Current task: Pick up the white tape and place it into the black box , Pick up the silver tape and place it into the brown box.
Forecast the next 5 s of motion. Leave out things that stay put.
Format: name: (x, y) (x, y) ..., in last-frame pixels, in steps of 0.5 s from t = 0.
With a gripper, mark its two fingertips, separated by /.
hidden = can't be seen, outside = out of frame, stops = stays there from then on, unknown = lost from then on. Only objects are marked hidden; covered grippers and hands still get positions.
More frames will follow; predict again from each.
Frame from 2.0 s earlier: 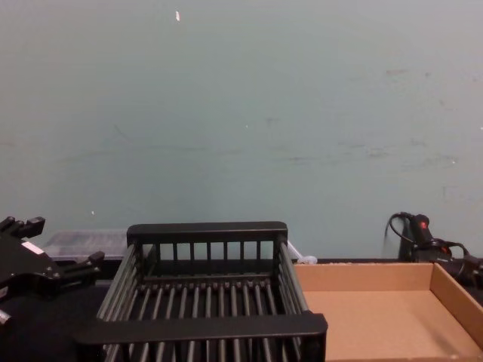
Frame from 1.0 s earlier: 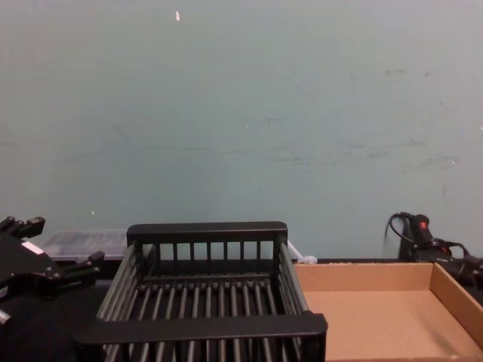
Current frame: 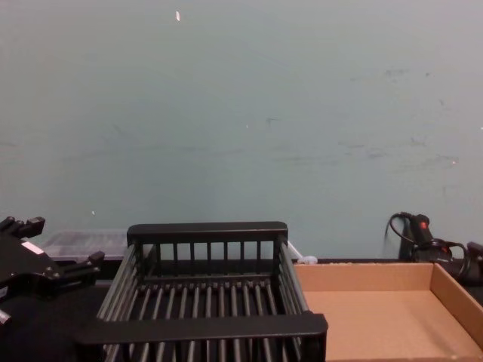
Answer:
robot's right gripper: (472, 242)/outside outside outside outside outside outside outside outside outside outside outside

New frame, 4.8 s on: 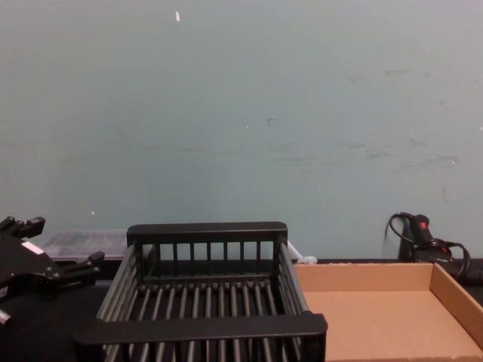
white tape roll: hidden hidden hidden hidden hidden (469, 331) (429, 295) (387, 270) (343, 258) (300, 257) (266, 254)
robot's right gripper: outside outside outside outside outside outside (453, 254)/(457, 251) (401, 239)/(405, 236) (355, 227)/(359, 224) (313, 228)/(317, 225) (280, 222)/(284, 219)

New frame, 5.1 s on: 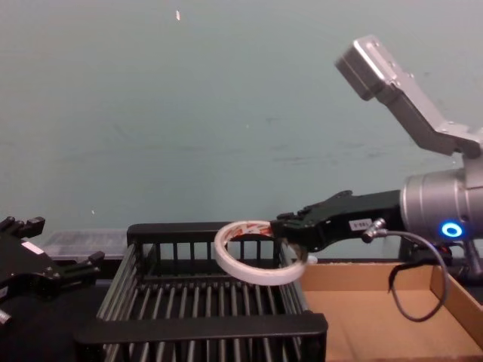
white tape roll: (261, 253) (256, 252) (251, 293) (247, 336) stops
robot's right gripper: (277, 222)/(281, 219) (269, 221)/(274, 218) (264, 223)/(275, 215) (254, 229)/(283, 210) (250, 233)/(288, 207) (267, 220)/(306, 196) (319, 247)/(356, 218) (355, 340)/(385, 294) outside/(363, 356) outside outside

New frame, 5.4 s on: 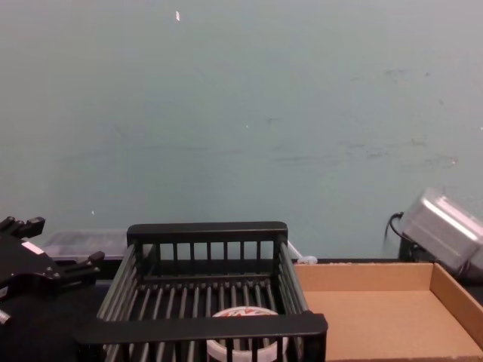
silver tape roll: hidden hidden hidden hidden hidden hidden (383, 360) (401, 331) (403, 306) (402, 296) (400, 304)
robot's right gripper: outside outside outside outside outside outside outside (404, 305)/(411, 300) (405, 285)/(412, 281) (405, 277)/(413, 273) (403, 277)/(413, 274)

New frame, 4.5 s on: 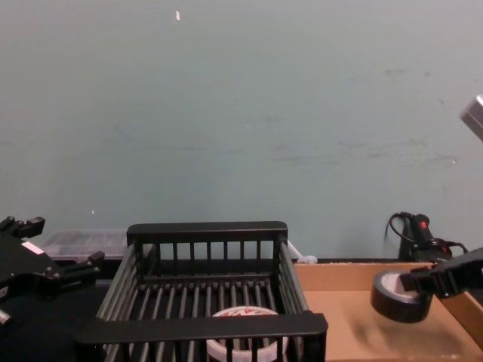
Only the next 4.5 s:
silver tape roll: (402, 296) (400, 304) (393, 333) stops
robot's right gripper: (405, 277)/(413, 273) (403, 277)/(413, 274) (392, 282)/(419, 271) (385, 285)/(427, 268) (389, 276)/(433, 258) (416, 238)/(471, 213) (430, 249)/outside stops

